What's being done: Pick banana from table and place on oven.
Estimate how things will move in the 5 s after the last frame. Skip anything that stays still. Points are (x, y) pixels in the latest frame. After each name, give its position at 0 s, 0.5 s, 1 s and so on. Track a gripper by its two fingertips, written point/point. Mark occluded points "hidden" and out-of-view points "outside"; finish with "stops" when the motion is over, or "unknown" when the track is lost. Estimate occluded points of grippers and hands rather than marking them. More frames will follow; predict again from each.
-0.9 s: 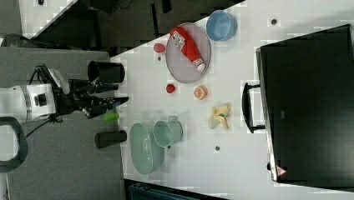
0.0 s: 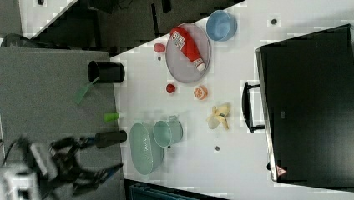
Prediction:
peeled plush banana: (220, 115) (220, 115) (220, 115) (219, 115) (213, 114) (207, 113) (211, 109) (223, 103) (236, 96) (265, 98) (292, 101)
black robot gripper: (97, 140)/(123, 165) (141, 126)/(161, 148) (184, 112)/(199, 131) (202, 107)/(216, 124) (201, 110)/(214, 124) (200, 114)/(212, 123) (206, 113)/(219, 121) (217, 107)/(231, 118) (229, 102)/(244, 114) (256, 105)/(273, 118) (270, 107)/(288, 124)

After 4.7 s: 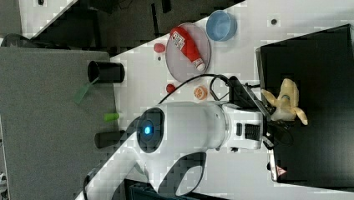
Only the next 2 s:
peeled plush banana: (285, 103) (298, 100) (307, 98) stops
black robot gripper: (275, 110)/(292, 122) (265, 105)/(285, 126) (235, 99)/(257, 125) (154, 97)/(173, 115) (105, 107)/(120, 125)

